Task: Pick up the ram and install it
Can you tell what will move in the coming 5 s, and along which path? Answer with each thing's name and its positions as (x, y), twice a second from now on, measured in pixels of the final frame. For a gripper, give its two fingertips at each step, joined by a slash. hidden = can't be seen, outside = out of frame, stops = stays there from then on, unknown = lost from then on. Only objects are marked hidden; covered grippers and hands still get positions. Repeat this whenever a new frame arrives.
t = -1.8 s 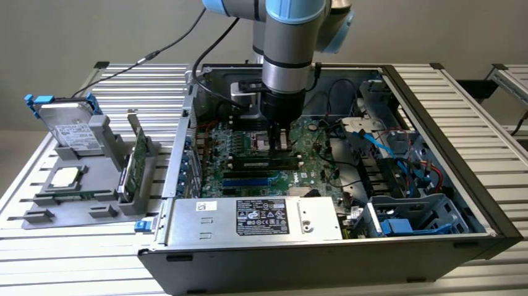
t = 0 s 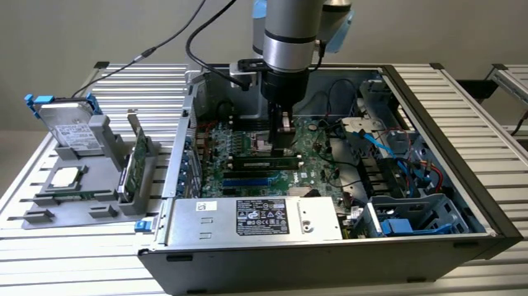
gripper: (274, 142)/(276, 156) (274, 146)/(275, 152) (275, 149)/(275, 149) (275, 149)/(275, 149) (275, 149)/(275, 149) (275, 149)/(275, 149) (281, 149)/(281, 149) (286, 150)/(286, 150) (285, 153)/(285, 153) (284, 156)/(284, 156) (280, 156)/(280, 157)

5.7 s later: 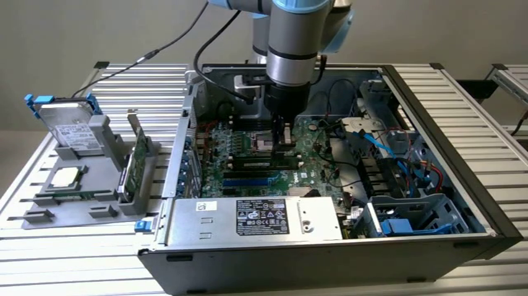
gripper: (277, 158)/(277, 158) (276, 160)/(276, 160) (277, 156)/(277, 156) (276, 153)/(276, 153) (268, 153)/(268, 153) stops

